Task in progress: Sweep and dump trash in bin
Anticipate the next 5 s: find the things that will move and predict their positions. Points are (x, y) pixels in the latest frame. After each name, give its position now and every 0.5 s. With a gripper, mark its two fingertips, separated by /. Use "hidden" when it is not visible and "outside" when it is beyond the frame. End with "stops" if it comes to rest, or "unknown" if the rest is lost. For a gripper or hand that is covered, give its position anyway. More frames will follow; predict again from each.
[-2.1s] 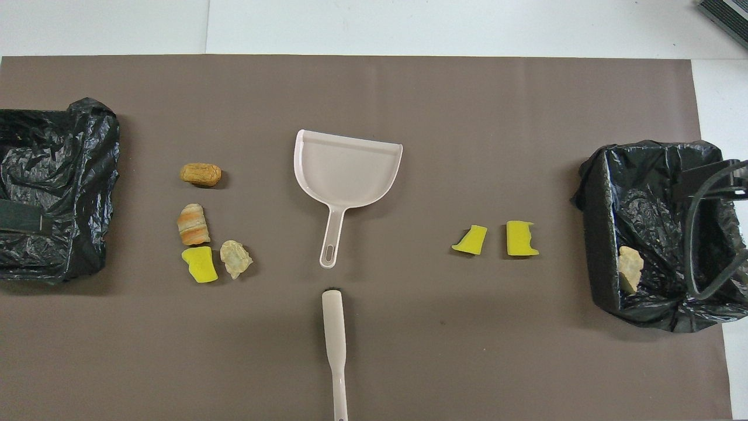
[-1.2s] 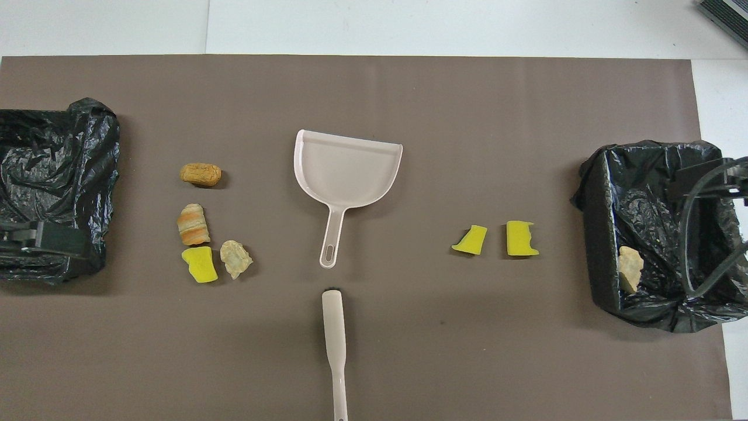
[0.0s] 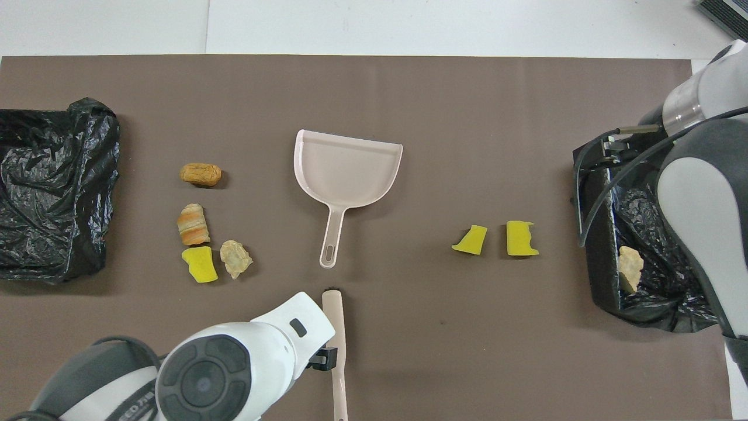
beige dustpan: (346, 182) (346, 182) (346, 182) (346, 182) (346, 182) (346, 182) (346, 182) (346, 182) (348, 183) (347, 175) (356, 168)
beige hand brush: (337, 359) (337, 359) (337, 359) (331, 358) (300, 343) (220, 298) (131, 247) (126, 223) (134, 225) (143, 232) (164, 250)
robot's left gripper: (318, 350)/(264, 345) (355, 385)/(309, 382) (360, 394)/(315, 393) (341, 397)/(323, 396) (313, 384)/(300, 384) (225, 335)/(211, 335) (120, 281)/(106, 282) (123, 254)/(110, 254) (137, 262)/(124, 262) (141, 269)/(128, 269) (171, 283)/(158, 285)
robot's right gripper: (636, 166)/(578, 169) (577, 177)/(524, 181) (549, 188)/(497, 192) (549, 188)/(498, 192) (547, 184)/(496, 188) (477, 186)/(429, 182) (391, 220)/(345, 209) (352, 241)/(309, 232) (347, 236)/(327, 233) (341, 228)/(325, 225) (383, 224)/(367, 229)

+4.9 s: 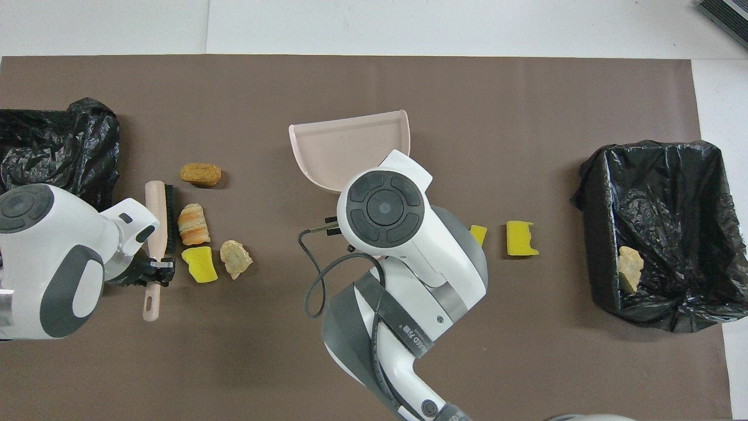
beige dustpan: (354, 164) (363, 186) (376, 221) (378, 237) (376, 244) stops
beige hand brush: (157, 246) (195, 266) (177, 272) (219, 288) (272, 303) (287, 297) (229, 253) (162, 185) (165, 178) (230, 218) (271, 258)
golden brown nugget: (201, 174) (201, 174) (201, 174) (201, 174) (201, 174) (201, 174) (201, 174) (201, 174) (201, 174) (260, 182) (296, 195)
striped croissant piece: (193, 225) (222, 228) (224, 229) (247, 226) (274, 221) (288, 218) (288, 218) (288, 218) (288, 218) (293, 222) (319, 246)
pale pastry chunk: (236, 258) (249, 251) (250, 253) (269, 253) (301, 256) (317, 261) (298, 266) (301, 270) (302, 270) (303, 272) (311, 280)
yellow and green sponge piece: (200, 264) (233, 269) (235, 270) (255, 277) hidden (301, 288) (298, 299) (298, 300) (298, 301) (299, 302) (302, 312)
robot's left gripper: (164, 279)/(151, 281) (205, 298)/(193, 301) (189, 304)/(176, 308) (221, 328)/(209, 331) (283, 334)/(271, 335) (332, 347)/(320, 349) (246, 289)/(233, 292) (166, 224)/(153, 226) (166, 210)/(154, 210) (239, 253)/(227, 252) (297, 294)/(285, 294)
robot's right gripper: (375, 220)/(359, 222) (419, 217)/(408, 229) (437, 226)/(432, 240) (438, 234)/(438, 249) (432, 235)/(431, 250) stops

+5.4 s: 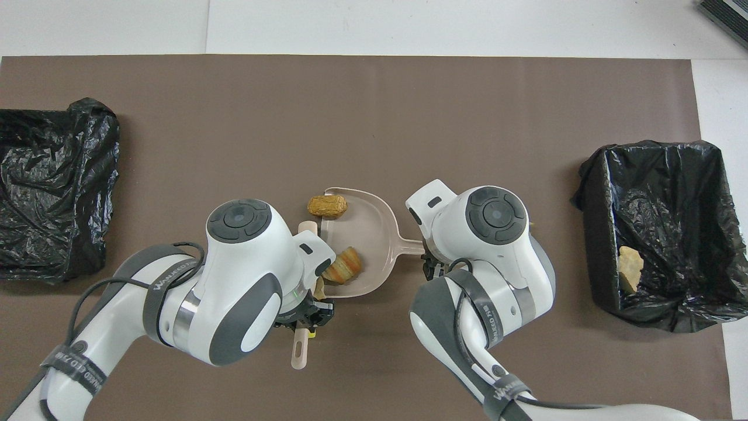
beige dustpan: (373, 243) (373, 243) (374, 254) (379, 259) (387, 263) (397, 264) (385, 263) (371, 257) stops
beige hand brush: (304, 291) (251, 289) (249, 330) (276, 333) (286, 340) (290, 349) (312, 334) (325, 320) (291, 290) (262, 303) (284, 347)
golden brown nugget: (326, 206) (325, 205) (319, 221) (322, 227) (328, 234) (333, 241) (329, 242) (320, 230) (317, 225) stops
striped croissant piece: (341, 265) (340, 265) (348, 277) (353, 282) (363, 286) (374, 287) (363, 285) (374, 276) (372, 269) stops
pale pastry chunk: (318, 287) (304, 287) (307, 295) (311, 293) (312, 294) (312, 295) (325, 287) (346, 280) (333, 277) stops
yellow and green sponge piece: (305, 319) (303, 320) (303, 323) (307, 320) (310, 322) (312, 327) (324, 322) hidden (309, 289) stops
robot's left gripper: (312, 324)/(300, 324) (273, 319)/(260, 325) (274, 356)/(263, 364) (313, 357)/(302, 366) (311, 369)/(300, 376) (312, 376)/(300, 384) (331, 364)/(319, 369) (342, 351)/(329, 353) (302, 324)/(289, 326) (277, 326)/(264, 329) (304, 386)/(293, 393)
robot's right gripper: (428, 240)/(426, 255) (427, 240)/(426, 255) (430, 240)/(431, 254) (438, 242)/(440, 256) (439, 243)/(441, 257) (455, 242)/(458, 256) (445, 251)/(446, 266) (431, 251)/(431, 266) stops

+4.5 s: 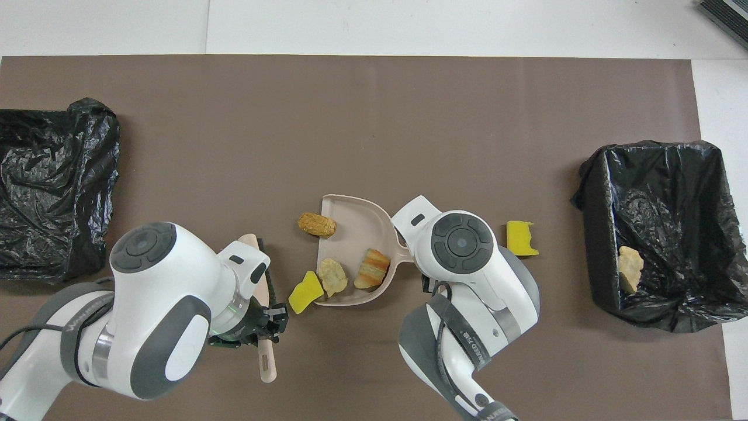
beige hand brush: (259, 304) (287, 351) (304, 343) (324, 318) (281, 277) (271, 251) (297, 271) (317, 288) (308, 277) (270, 259) (236, 249)
golden brown nugget: (317, 225) (317, 225) (317, 225) (317, 225) (317, 225) (317, 225) (331, 226) (341, 227) (342, 221) (339, 216) (338, 215)
pale pastry chunk: (332, 277) (332, 277) (340, 271) (359, 259) (362, 256) (362, 256) (362, 256) (362, 255) (359, 252) stops
yellow and green sponge piece: (305, 292) (305, 292) (315, 285) (332, 262) (324, 257) (321, 257) (332, 257) (339, 257) (331, 255) (322, 250) (319, 248)
robot's left gripper: (275, 333)/(262, 337) (308, 387)/(297, 394) (325, 373)/(313, 379) (342, 346)/(330, 350) (292, 319)/(279, 320) (267, 273)/(254, 274) (305, 305)/(292, 305) (329, 323)/(317, 325) (322, 309)/(310, 312) (288, 297)/(274, 299) (231, 285)/(217, 287)

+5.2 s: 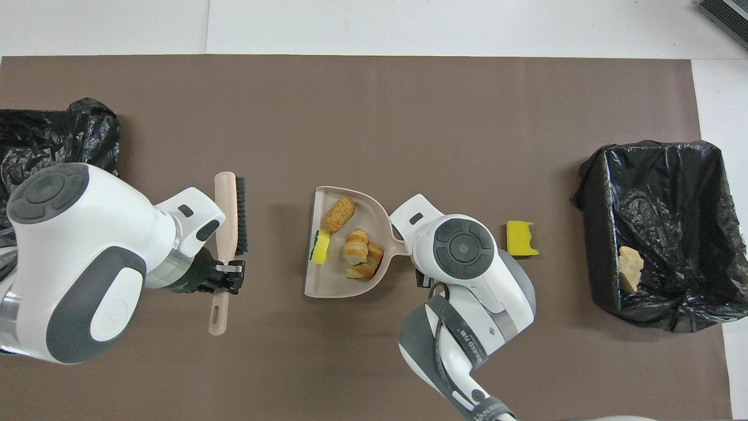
beige dustpan: (361, 243) (390, 212) (436, 204) (519, 197) (701, 213) (724, 212) (740, 232) (739, 236) (702, 214) (596, 169) (501, 140)
beige hand brush: (226, 247) (197, 239) (222, 249) (299, 277) (351, 309) (355, 314) stops
golden brown nugget: (338, 215) (367, 179) (407, 169) (486, 160) (675, 177) (693, 177) (635, 184) (635, 187) (635, 187) hidden hidden
striped croissant piece: (366, 262) (398, 234) (441, 226) (520, 220) (713, 233) (730, 229) (666, 246) (668, 243) (665, 242) (666, 242) hidden
pale pastry chunk: (355, 248) (387, 218) (430, 208) (511, 203) (698, 217) (707, 215) (650, 224) (649, 220) (649, 220) hidden hidden
yellow and green sponge piece: (319, 248) (348, 217) (391, 207) (472, 202) (661, 223) (644, 223) (623, 221) (624, 222) (624, 222) hidden hidden
robot's left gripper: (211, 280)/(198, 281) (200, 280)/(187, 280) (280, 303)/(267, 304) (354, 337)/(341, 337) (362, 342)/(350, 343) (367, 346)/(348, 348) (343, 301)/(297, 309) (234, 259)/(186, 266) (155, 248)/(103, 246) (80, 245)/(17, 241) (44, 261)/outside
robot's right gripper: (418, 236)/(416, 251) (465, 209)/(464, 226) (563, 191)/(564, 208) (680, 192)/(683, 210) outside outside outside outside outside (633, 195)/(622, 209) (504, 186)/(489, 194)

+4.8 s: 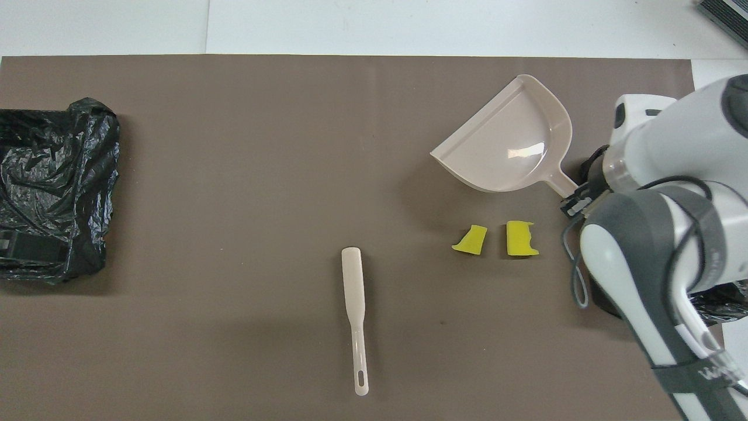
beige dustpan: (515, 143) (471, 135) (398, 142) (355, 153) stops
robot's left gripper: (46, 259)/outside (44, 261)/outside (45, 261)/outside (45, 261)/outside (47, 263)/outside (57, 236)/outside (152, 157)/(91, 162) (275, 174)/(223, 169) (350, 180)/(303, 175) (375, 197)/(332, 192) (382, 201)/(340, 198)
robot's right gripper: (541, 189)/(527, 198) (433, 194)/(417, 197) (364, 202)/(350, 203) (394, 190)/(354, 193) (469, 166)/(419, 175) (586, 145)/(530, 160) (682, 135)/(617, 144) outside/(678, 178) (741, 219)/(673, 219) stops

